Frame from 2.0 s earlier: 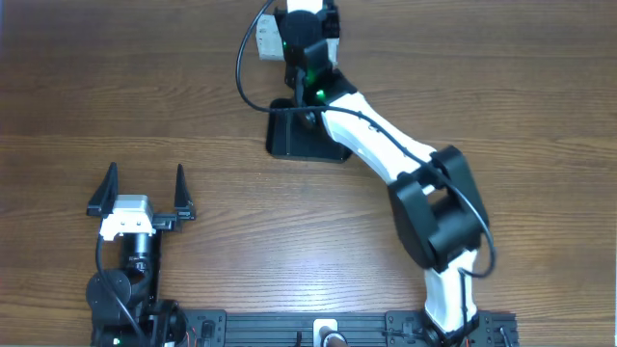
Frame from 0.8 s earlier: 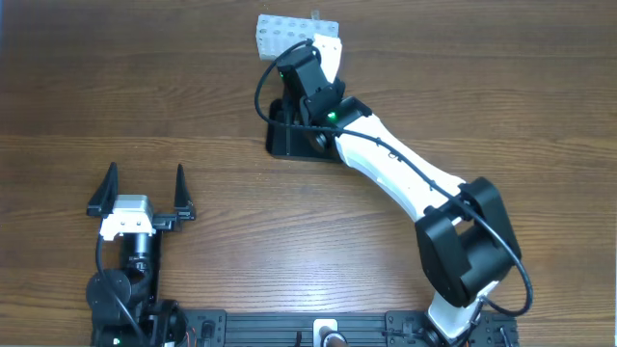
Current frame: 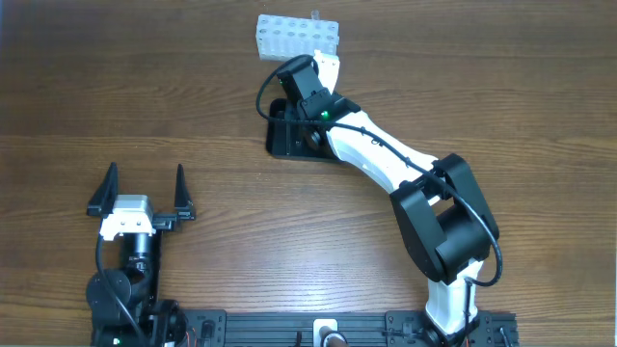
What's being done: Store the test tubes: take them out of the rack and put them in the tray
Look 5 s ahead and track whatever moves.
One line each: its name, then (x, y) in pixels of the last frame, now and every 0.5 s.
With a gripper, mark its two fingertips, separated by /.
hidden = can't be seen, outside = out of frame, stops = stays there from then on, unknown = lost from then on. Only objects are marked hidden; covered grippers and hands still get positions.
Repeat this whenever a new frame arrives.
robot's right gripper: (308, 96)/(311, 96) (308, 103)/(311, 103) (302, 103)/(315, 105) (294, 62)/(311, 62) (324, 20)/(348, 20) outside (308, 7)/(334, 6) (307, 12)/(333, 12) (312, 7)/(334, 8) (316, 11)/(330, 11) (318, 10)/(328, 11)

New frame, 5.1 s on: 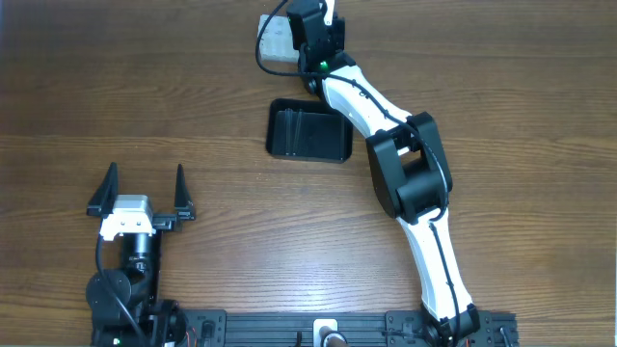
clear test tube: hidden hidden hidden hidden hidden hidden (309, 109) (313, 132) (315, 136) (314, 137) (319, 138)
robot's right gripper: (318, 10)/(327, 11) (320, 10)/(325, 10) (321, 10)/(325, 10) outside outside (318, 22)/(323, 22) (315, 80)/(319, 81) (320, 100)/(323, 100) (323, 101)/(326, 101) (316, 104)/(331, 107) (299, 87)/(327, 87)

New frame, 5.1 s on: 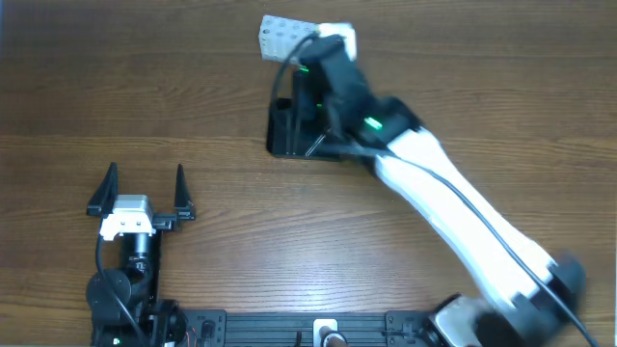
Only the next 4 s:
robot's right gripper: (303, 75)/(338, 73) (399, 124)/(458, 122) (418, 174)/(471, 173) (440, 166)/(495, 171) (443, 171)/(500, 176) (441, 175)/(496, 180) stops

